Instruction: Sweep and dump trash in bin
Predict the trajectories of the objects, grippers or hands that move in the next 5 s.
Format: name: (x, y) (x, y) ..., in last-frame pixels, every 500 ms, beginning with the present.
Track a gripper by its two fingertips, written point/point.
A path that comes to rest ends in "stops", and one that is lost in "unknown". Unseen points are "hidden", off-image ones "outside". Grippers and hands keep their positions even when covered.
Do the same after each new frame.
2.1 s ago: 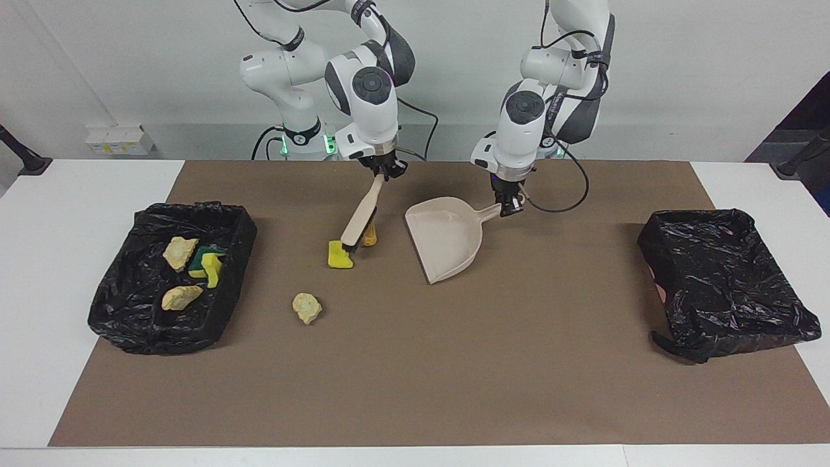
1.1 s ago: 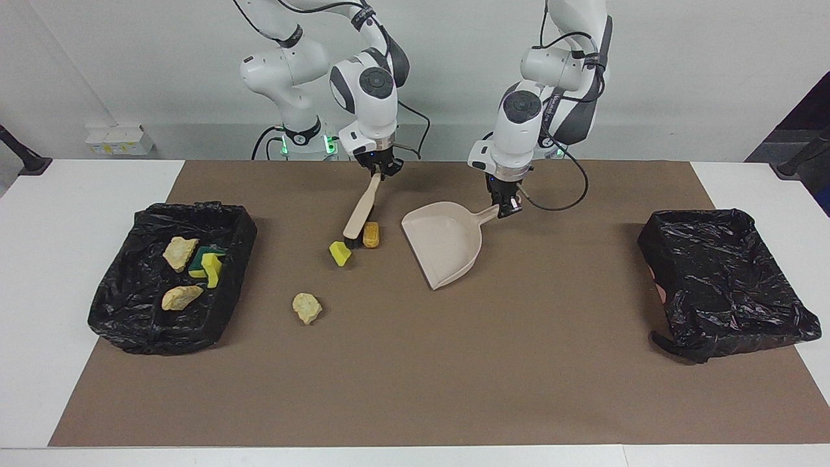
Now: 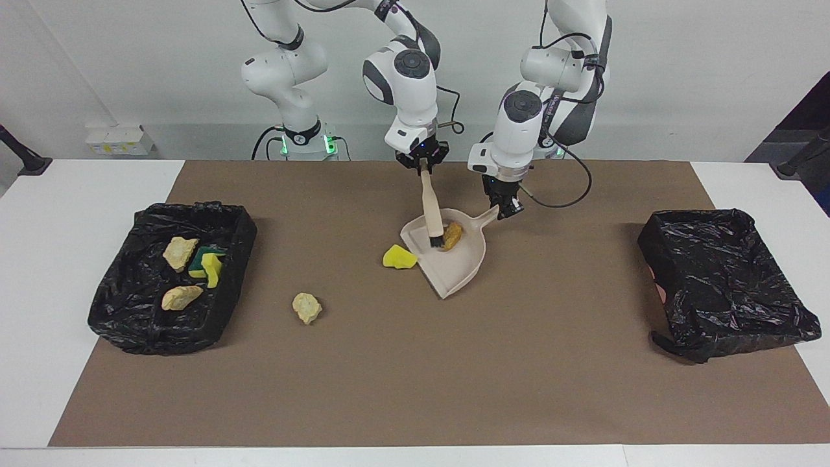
beige hand brush: (431, 206) (416, 219) (343, 276) (283, 309) (306, 299) (336, 288) (373, 263) (412, 235) (412, 212) (435, 191) (449, 190)
beige dustpan: (449, 248) (449, 249) (450, 252) (447, 252) (446, 252) (446, 252) (449, 252) (453, 253) (478, 263) (540, 274) (590, 266)
yellow-green sponge piece: (399, 258) (399, 258) (398, 258) (397, 258) (397, 258) (397, 258) (413, 252) (434, 243) (456, 255) (511, 275) (556, 271)
golden-brown nugget: (451, 236) (450, 237) (451, 240) (448, 240) (447, 240) (447, 240) (451, 241) (455, 241) (478, 250) (532, 263) (575, 256)
pale bread piece: (306, 307) (306, 307) (306, 307) (306, 307) (329, 300) (355, 291) (392, 278) (432, 264) (460, 275) (522, 294) (570, 290)
robot's left gripper: (493, 211)/(500, 218) (493, 211)/(500, 218) (492, 211)/(500, 219) (488, 210)/(496, 217) (488, 210)/(496, 217) (488, 210)/(496, 217) (488, 209)/(496, 216) (491, 209)/(499, 216) (510, 217)/(519, 223) (549, 216)/(561, 219) (623, 194)/(637, 195)
robot's right gripper: (418, 174)/(428, 172) (378, 208)/(388, 206) (317, 251)/(328, 249) (260, 268)/(272, 265) (277, 261)/(288, 258) (354, 236)/(363, 233) (391, 211)/(400, 208) (394, 199)/(403, 196) (387, 173)/(396, 171) (427, 157)/(437, 157) (443, 166)/(451, 165)

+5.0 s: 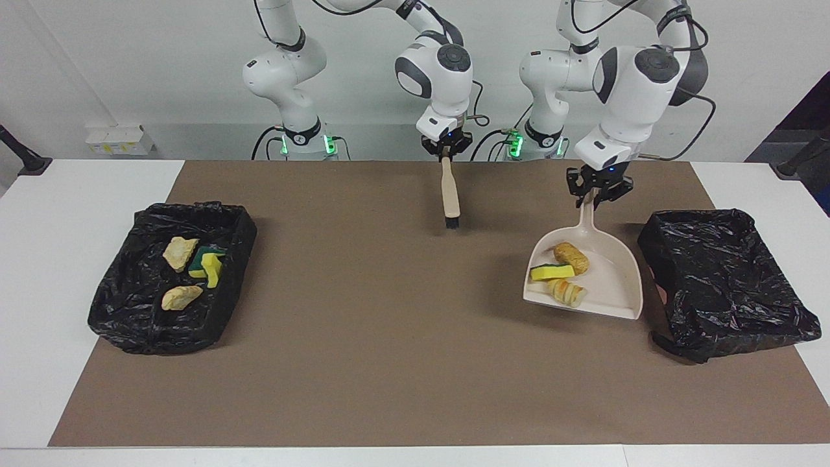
beige dustpan: (585, 267) (647, 254) (740, 235) (762, 227) (767, 237) (774, 253) (696, 271) (592, 280) (509, 300) (474, 327) (464, 324)
yellow-green sponge piece: (551, 272) (611, 259) (700, 235) (702, 245) (695, 250) stops
golden-brown nugget: (571, 257) (630, 243) (725, 223) (703, 226) stops
pale bread piece: (565, 291) (626, 279) (707, 255) (698, 265) (689, 270) stops
robot's left gripper: (616, 196)/(629, 198) (712, 171)/(727, 173) (793, 163)/(810, 168) (818, 163)/outside outside outside (723, 208)/(740, 213) (560, 210)/(573, 215) (476, 254)/(488, 257) (467, 267)/(478, 268) (458, 264)/(469, 265)
robot's right gripper: (443, 165)/(452, 165) (443, 167)/(452, 167) (441, 167)/(457, 167) (439, 168)/(468, 167) (378, 156)/(415, 156) (301, 165)/(342, 161) (265, 168)/(310, 167) (239, 161)/(288, 164) (227, 163)/(275, 167) stops

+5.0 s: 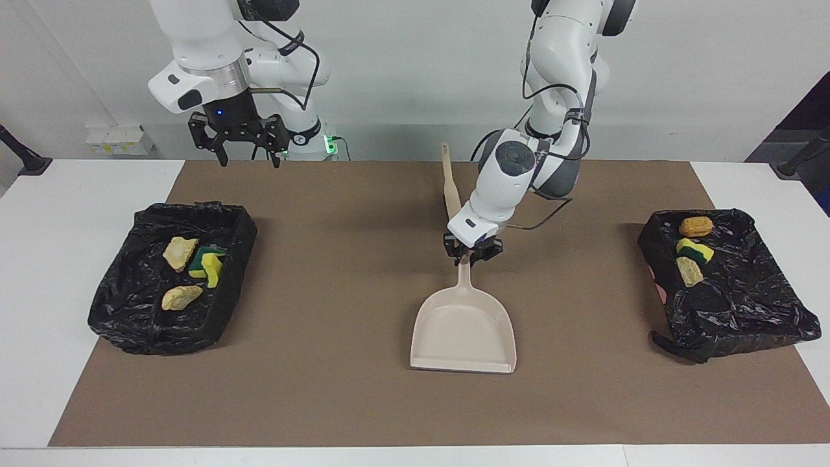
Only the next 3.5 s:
robot's left gripper: (457, 264)/(469, 265) (457, 266)/(488, 265) (493, 260)/(530, 258) (582, 234)/(622, 234) (627, 204)/(669, 206) (651, 159)/(696, 162) (648, 146)/(695, 149) (647, 146)/(694, 148)

